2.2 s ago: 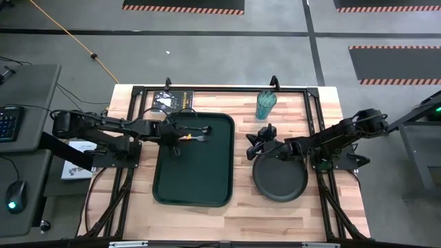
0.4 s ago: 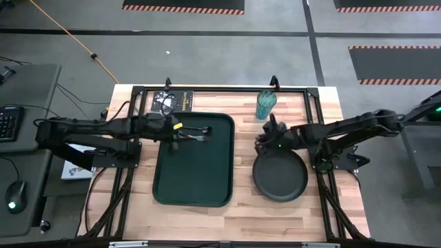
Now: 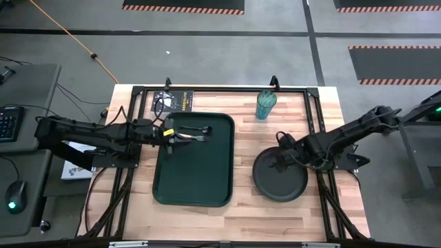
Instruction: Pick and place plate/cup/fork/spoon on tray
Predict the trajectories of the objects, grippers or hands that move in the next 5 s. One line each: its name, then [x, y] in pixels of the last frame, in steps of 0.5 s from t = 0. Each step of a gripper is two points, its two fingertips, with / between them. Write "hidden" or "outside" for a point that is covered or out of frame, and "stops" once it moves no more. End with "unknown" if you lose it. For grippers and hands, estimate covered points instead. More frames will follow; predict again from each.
dark round plate: [280, 175] [280, 175] [280, 175] [274, 172] [268, 170] [265, 177] [242, 177] [217, 170] [202, 170] [196, 169] [194, 169]
right gripper: [270, 167]/[274, 160] [271, 165]/[280, 158] [271, 154]/[275, 153] [268, 152]/[271, 151] [265, 151]/[267, 150] [270, 155]/[272, 153] [256, 157]/[258, 155] [231, 150]/[233, 149] [215, 148]/[217, 146] [209, 147]/[210, 146] [207, 147]/[209, 145]

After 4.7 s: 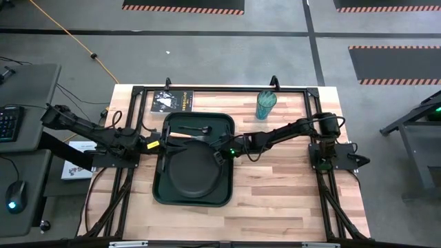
right gripper: [208, 147]/[209, 145] [206, 147]/[208, 145] [207, 152]/[210, 144] [221, 150]/[222, 143] [251, 156]/[254, 147] [257, 131]/[261, 123] [256, 112]/[263, 103] [258, 107]/[266, 100] [260, 107]/[267, 99] [261, 107]/[267, 101] [263, 106]/[266, 103]

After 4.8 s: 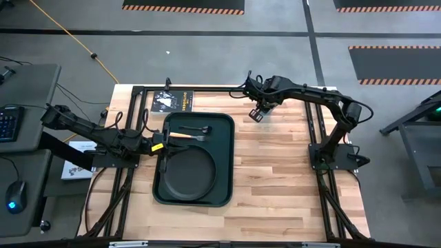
translucent teal cup: [265, 104] [264, 104] [264, 103] [264, 103] [264, 103] [252, 106] [223, 119] [221, 121] stops
right gripper: [263, 106]/[266, 103] [263, 106]/[266, 103] [263, 105]/[265, 103] [263, 105]/[265, 103] [263, 105]/[265, 103] [252, 107]/[253, 105] [224, 121]/[225, 118] [222, 123]/[223, 120] stops

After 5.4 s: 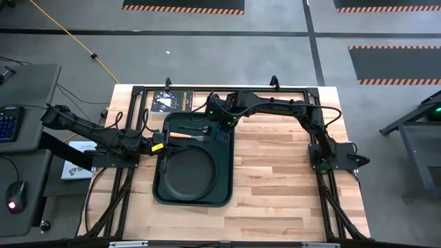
right gripper: [221, 125]/[223, 122] [221, 125]/[223, 122] [221, 125]/[222, 122] [220, 127]/[222, 123] [219, 128]/[222, 121] [219, 129]/[223, 119] [219, 128]/[222, 116] [218, 126]/[222, 114] stops

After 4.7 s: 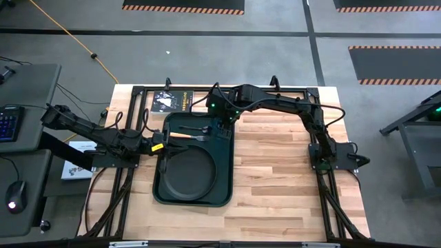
left gripper: [189, 149]/[189, 147] [189, 149]/[189, 147] [189, 149]/[189, 147] [189, 149]/[189, 147] [189, 149]/[189, 147] [189, 149]/[189, 147] [189, 149]/[189, 147] [189, 149]/[189, 147] [183, 146]/[183, 145] [176, 144]/[176, 142] [175, 145]/[175, 144]
right gripper: [218, 125]/[221, 113] [218, 123]/[221, 112] [238, 120]/[241, 107] [258, 119]/[260, 110] [268, 120]/[270, 111] [277, 121]/[279, 116] [282, 127]/[283, 125] [276, 138]/[277, 136] [277, 140]/[277, 139] stops

